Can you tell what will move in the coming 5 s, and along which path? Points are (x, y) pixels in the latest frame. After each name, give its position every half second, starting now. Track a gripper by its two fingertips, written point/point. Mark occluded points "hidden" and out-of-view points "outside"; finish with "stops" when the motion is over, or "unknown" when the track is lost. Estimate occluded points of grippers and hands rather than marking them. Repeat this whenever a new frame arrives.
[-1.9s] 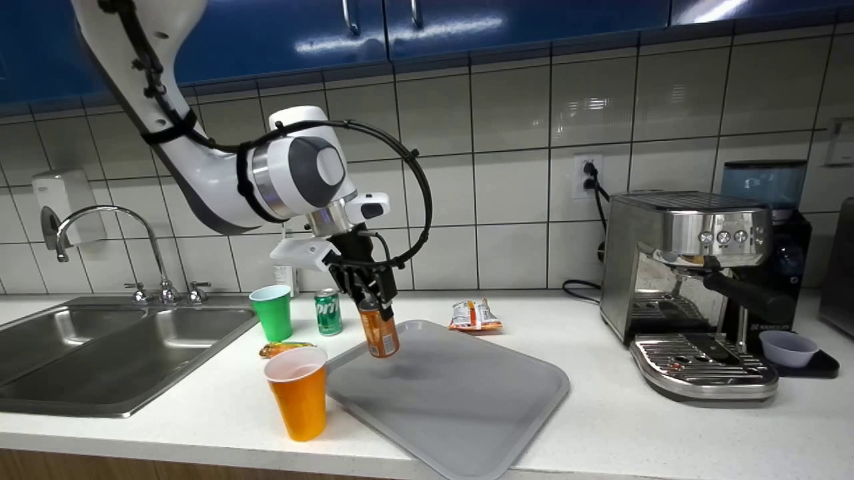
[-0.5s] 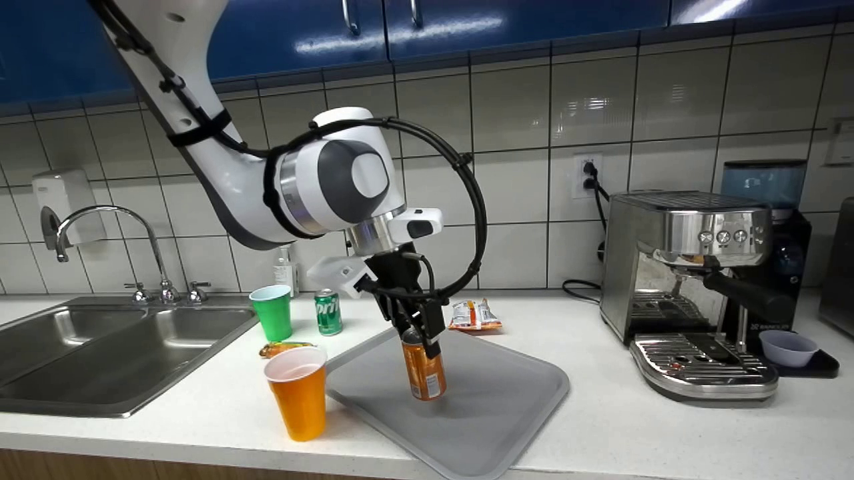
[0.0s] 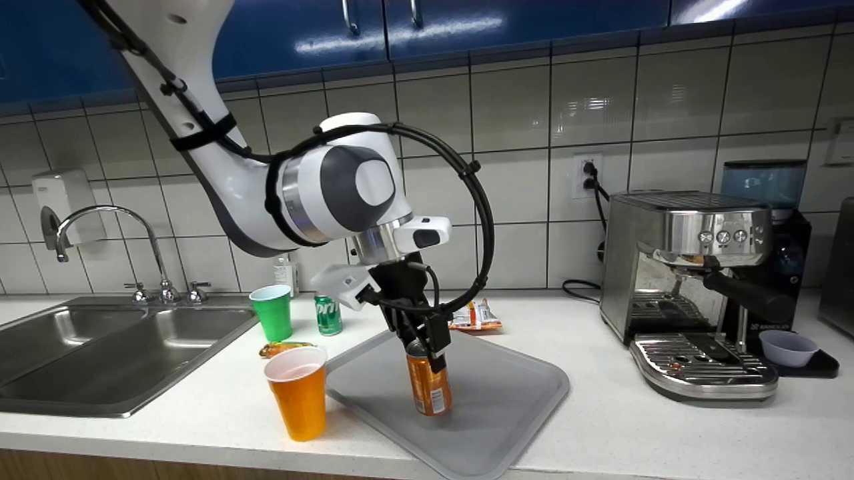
orange soda can: (428, 379) (432, 390) (435, 397) stops
gripper: (439, 369)/(415, 358) (443, 380)/(418, 368) (444, 388)/(420, 375) (455, 388)/(420, 369) (456, 378)/(420, 359) (448, 350)/(414, 336) (413, 323)/(382, 313) (361, 318)/(331, 309) (316, 323)/(286, 314) (287, 334)/(258, 323) (283, 350)/(253, 338)

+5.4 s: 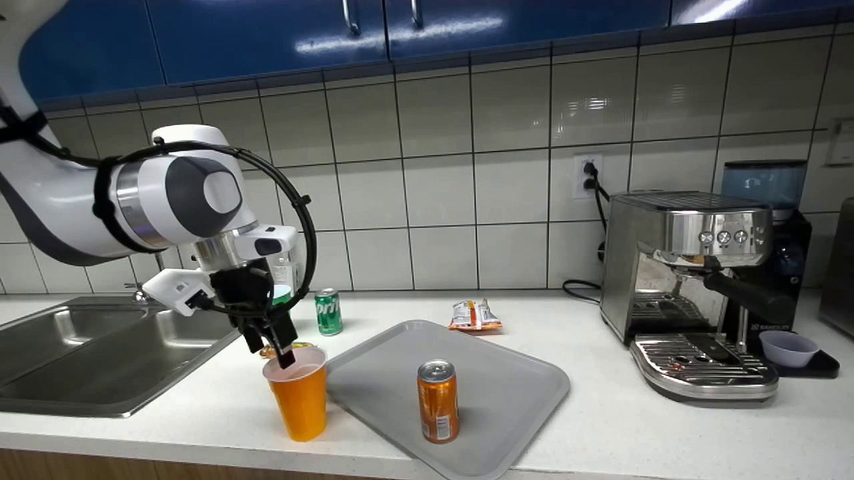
orange plastic cup: (299, 392) (299, 392) (301, 389) (307, 383) (311, 373) (312, 356) (322, 345) (343, 344) (363, 346) (374, 353) (386, 356)
gripper: (288, 363)/(257, 351) (302, 368)/(269, 357) (306, 365)/(280, 357) (301, 358)/(294, 356) (301, 344)/(299, 343) (300, 328)/(298, 328) (308, 315)/(306, 315) (331, 314)/(329, 313) (352, 316)/(350, 316) (363, 323)/(361, 323) (373, 327)/(371, 327)

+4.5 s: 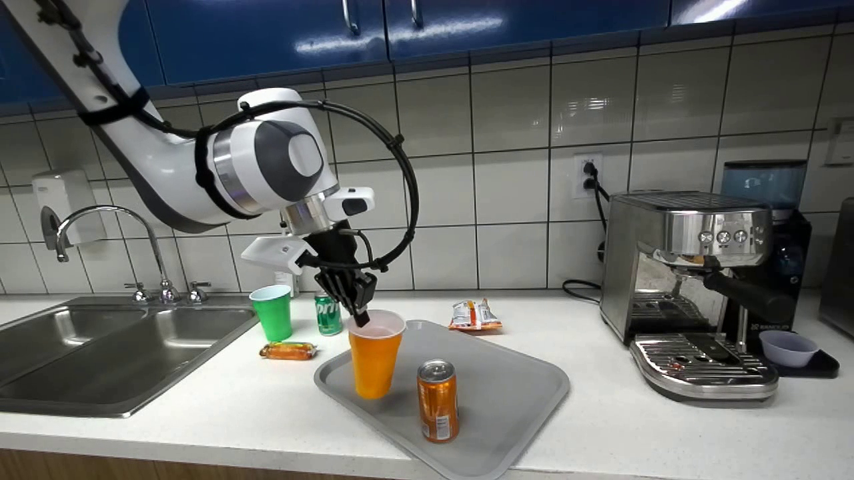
gripper: (363, 324)/(361, 323) (374, 328)/(372, 327) (377, 335)/(375, 335) (381, 335)/(365, 332) (380, 326)/(348, 319) (357, 313)/(327, 308) (327, 313)/(300, 307) (305, 317)/(281, 311) (293, 320)/(272, 316) (295, 323)/(278, 319) (295, 331)/(281, 325)

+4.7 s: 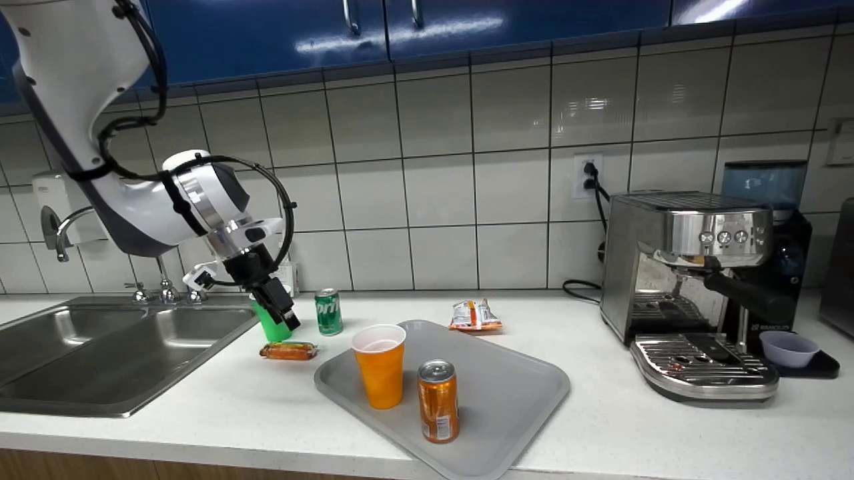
gripper: (296, 327)/(280, 323) (291, 336)/(281, 329) (284, 342)/(281, 330) (284, 347)/(286, 332) (285, 349)/(291, 333) (290, 352)/(297, 335) (291, 354)/(299, 337) stops

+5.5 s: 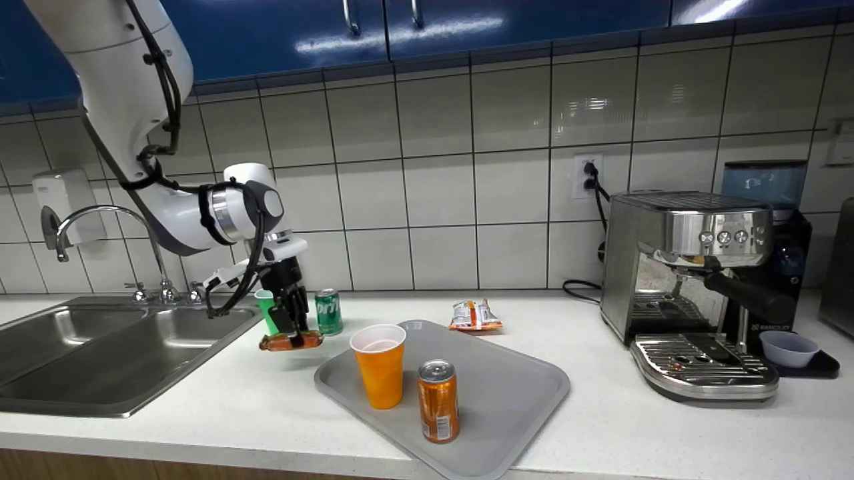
orange wrapped snack bar: (291, 341) (306, 338) (321, 336) (336, 335) (344, 339) (349, 345) (352, 349) (355, 351) (358, 363) stops
gripper: (300, 346)/(305, 338) (315, 343)/(318, 335) (331, 340)/(333, 332) (345, 339)/(346, 331) (356, 343)/(355, 335) (361, 350)/(360, 343) (363, 353)/(361, 346) (366, 354)/(363, 346) (367, 352)/(362, 337) (368, 348)/(363, 332) (371, 339)/(365, 323)

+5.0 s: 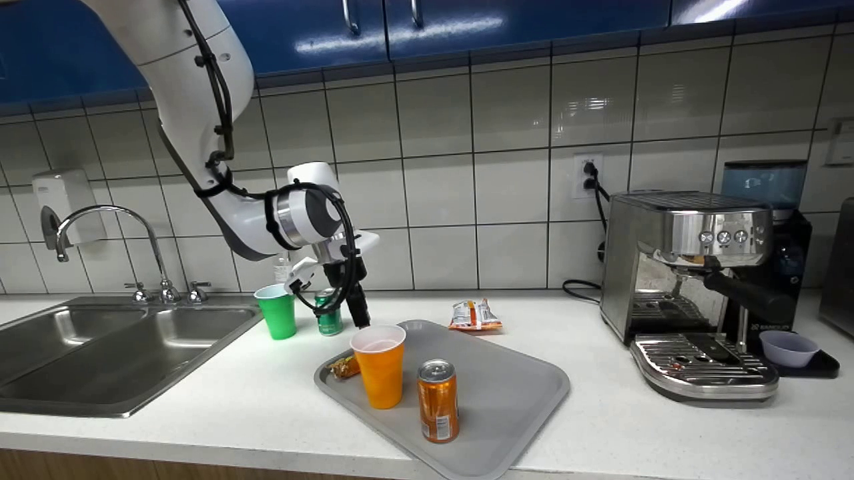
gripper: (371, 339)/(365, 323) (376, 327)/(370, 310) (387, 312)/(381, 295) (402, 302)/(394, 286) (405, 299)/(397, 283) (404, 299)/(397, 283) (404, 302)/(397, 286) (418, 299)/(410, 282) (436, 297)/(425, 281) (446, 297)/(434, 281) (451, 296)/(439, 280)

